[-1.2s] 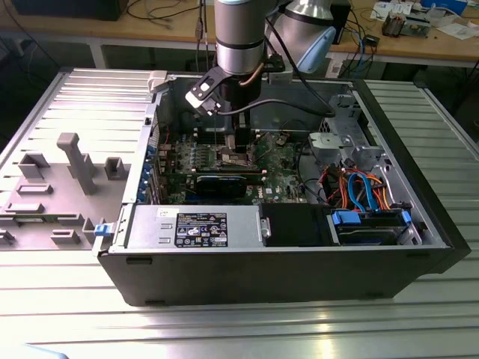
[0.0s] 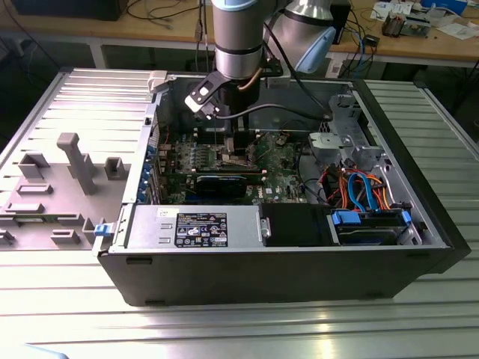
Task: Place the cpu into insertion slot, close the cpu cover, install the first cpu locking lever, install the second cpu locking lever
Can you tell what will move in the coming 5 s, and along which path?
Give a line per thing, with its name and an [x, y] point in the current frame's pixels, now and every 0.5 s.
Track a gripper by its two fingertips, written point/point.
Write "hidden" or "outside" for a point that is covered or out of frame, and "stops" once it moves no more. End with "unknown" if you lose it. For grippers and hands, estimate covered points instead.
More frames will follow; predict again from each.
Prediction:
gripper: [239, 155]/[238, 141] [239, 158]/[237, 144] [237, 162]/[236, 148] stops

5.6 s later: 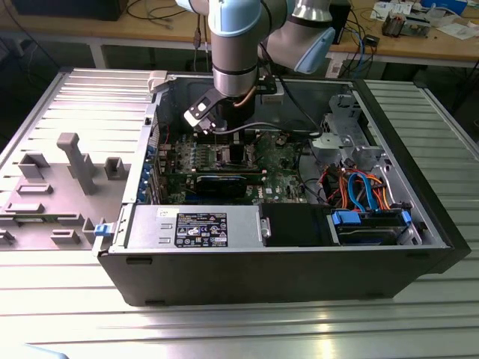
gripper: [236, 165]/[235, 149] [236, 165]/[236, 151] [236, 166]/[236, 151] [236, 167]/[235, 150] [236, 165]/[236, 149] [237, 162]/[236, 146] [237, 159]/[236, 143] [237, 152]/[237, 151] stops

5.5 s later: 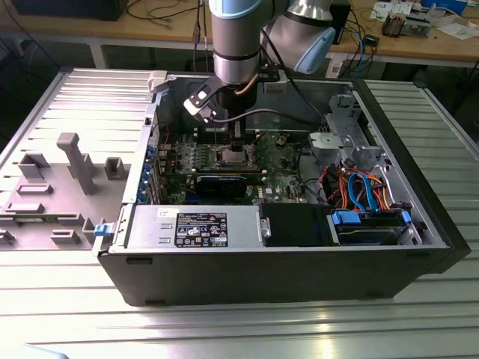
gripper: [237, 151]/[237, 150] [237, 149]/[237, 149] [237, 149]/[237, 149] [235, 149]/[235, 149] [235, 149]/[235, 149] [235, 149]/[235, 149] [235, 148]/[235, 147] [235, 145]/[235, 145] [235, 143]/[235, 142] stops

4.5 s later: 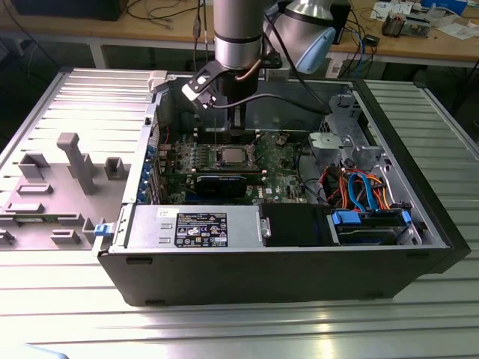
gripper: [235, 142]/[235, 141] [235, 140]/[235, 140] [235, 139]/[235, 138] [236, 137]/[236, 137] [236, 135]/[236, 134] [236, 133]/[236, 133] [236, 133]/[236, 133] [236, 133]/[236, 132] [240, 133]/[240, 133] stops

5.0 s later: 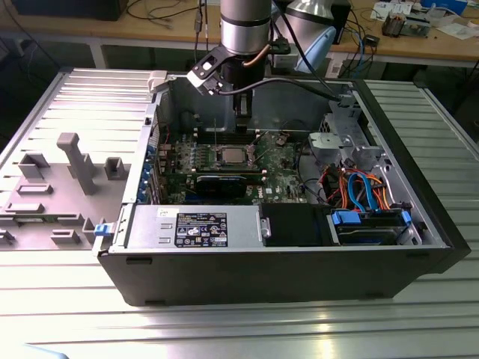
gripper: [240, 133]/[240, 133] [241, 133]/[241, 133] [242, 133]/[242, 133] [243, 133]/[243, 133] [243, 130]/[243, 130] [247, 130]/[247, 130] stops

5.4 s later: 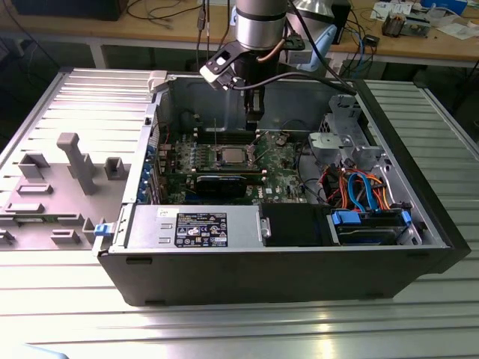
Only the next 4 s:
gripper: [250, 130]/[250, 130] [256, 130]/[256, 130] [263, 131]/[263, 130] [266, 131]/[266, 131] [267, 131]/[266, 131] [268, 132]/[268, 131] [272, 133]/[272, 133] stops

